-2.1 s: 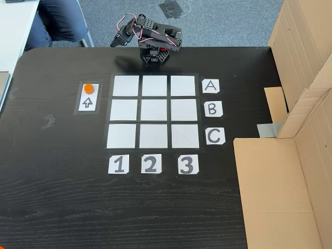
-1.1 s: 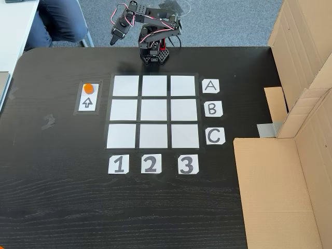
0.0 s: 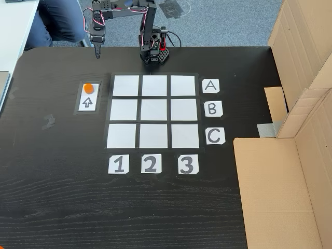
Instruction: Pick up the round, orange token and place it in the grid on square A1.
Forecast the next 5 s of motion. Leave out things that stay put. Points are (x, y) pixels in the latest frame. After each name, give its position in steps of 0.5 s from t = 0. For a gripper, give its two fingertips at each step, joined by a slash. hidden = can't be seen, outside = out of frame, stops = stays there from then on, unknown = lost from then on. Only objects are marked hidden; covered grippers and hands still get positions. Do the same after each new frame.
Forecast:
round orange token: (89, 89) (89, 89) (89, 89) (89, 89) (89, 89) (89, 89) (87, 87) (85, 85) (83, 82) (83, 58) (96, 50)
gripper: (99, 54)/(100, 47) (93, 65)/(93, 56) (92, 79)/(90, 70) (96, 88)/(94, 78) (94, 90)/(92, 79) (92, 90)/(91, 80) (90, 90)/(89, 80) (90, 90)/(89, 85) (85, 85)/(85, 80) (86, 61)/(86, 56) (97, 47)/(96, 43)

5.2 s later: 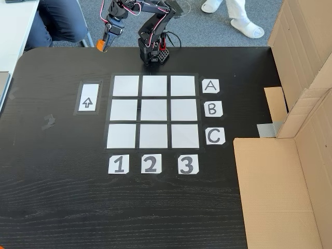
round orange token: (102, 46) (121, 63) (125, 71) (127, 77) (125, 80) stops
gripper: (105, 50)/(104, 46) (125, 65)/(122, 60) (128, 71)/(125, 67) (130, 79)/(127, 74) (128, 82)/(124, 78) (127, 83)/(123, 78) (127, 83)/(123, 78) (127, 83)/(122, 76) (126, 82)/(120, 74) (111, 78)/(106, 69) (97, 55)/(95, 47)

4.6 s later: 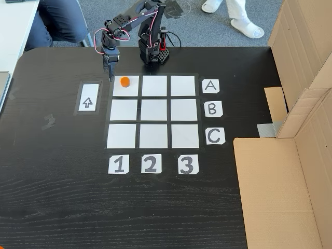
gripper: (108, 76)/(104, 67) (96, 51)/(94, 42) (95, 27)/(98, 18) (102, 29)/(104, 24) (106, 38)/(106, 37) (110, 45)/(110, 45) stops

